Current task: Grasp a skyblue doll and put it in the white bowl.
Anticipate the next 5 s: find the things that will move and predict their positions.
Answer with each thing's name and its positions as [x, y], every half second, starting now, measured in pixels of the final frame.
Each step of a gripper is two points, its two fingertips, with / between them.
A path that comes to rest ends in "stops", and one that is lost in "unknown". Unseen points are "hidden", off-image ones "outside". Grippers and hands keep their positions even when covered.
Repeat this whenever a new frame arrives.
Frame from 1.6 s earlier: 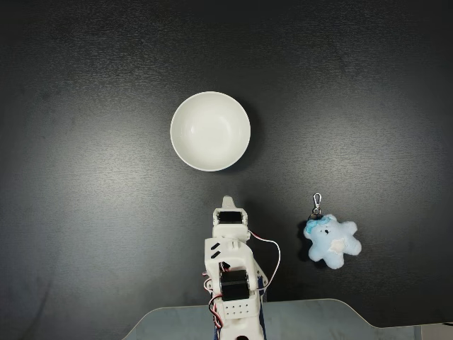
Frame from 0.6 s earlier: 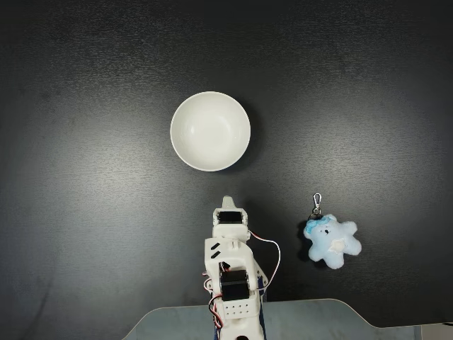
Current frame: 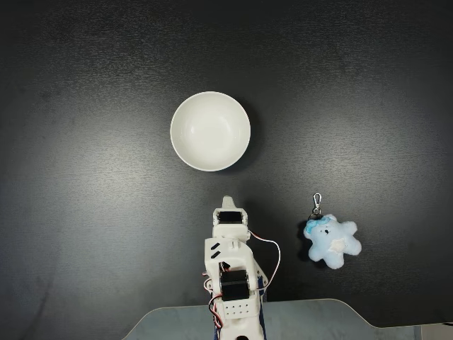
white robot gripper: [227, 196]/[228, 199] [227, 196]/[228, 199] [227, 196]/[228, 199] [226, 191]/[226, 194] [225, 186]/[225, 187] [223, 204]/[223, 205] [223, 239]/[224, 241] [227, 246]/[228, 249] [342, 173]/[335, 173] [398, 222]/[394, 224] [366, 252]/[364, 256]

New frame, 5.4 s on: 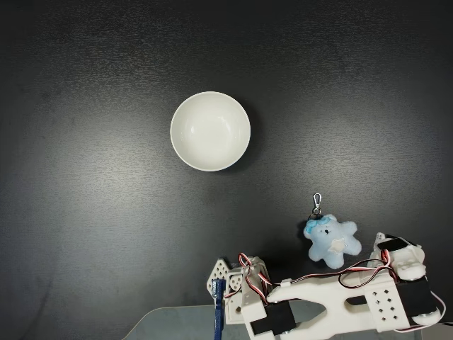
sky-blue plush doll keychain: [332, 240] [332, 240] [332, 240] [332, 240] [332, 240] [332, 240] [332, 240] [331, 240] [328, 240] [326, 232] [326, 225]
white robot gripper: [363, 261]/[361, 264] [330, 259]/[329, 263] [320, 251]/[319, 265] [337, 208]/[331, 265] [335, 206]/[335, 267] [335, 204]/[337, 266] [336, 202]/[337, 264] [332, 202]/[334, 262] [322, 204]/[327, 261] [317, 204]/[326, 255] [317, 207]/[327, 248]

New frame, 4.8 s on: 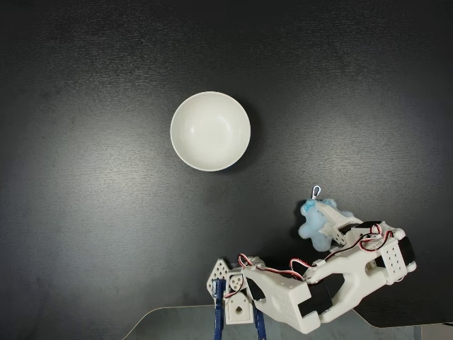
sky-blue plush doll keychain: [326, 223] [328, 229] [330, 235] [339, 242] [357, 243] [340, 204] [256, 146] [238, 144] [220, 141] [221, 137] [216, 136]
white robot gripper: [316, 203]/[327, 249] [318, 212]/[327, 246] [320, 220]/[326, 244] [330, 230]/[334, 246] [352, 232]/[352, 245] [341, 183]/[336, 199] [253, 125]/[252, 140] [235, 130]/[235, 143] [217, 135]/[218, 147] [220, 132]/[221, 145] [212, 118]/[214, 145]

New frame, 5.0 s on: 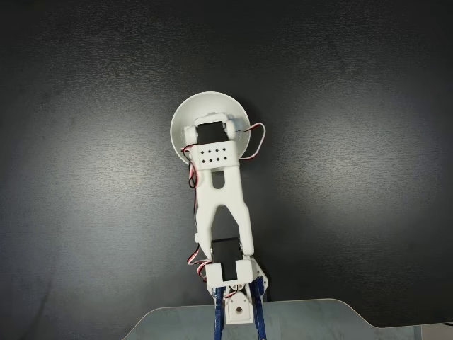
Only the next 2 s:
white robot gripper: [212, 118]/[214, 145] [190, 107]/[200, 149] [179, 121]/[200, 163] [195, 171]/[213, 200] [239, 254]/[239, 257]

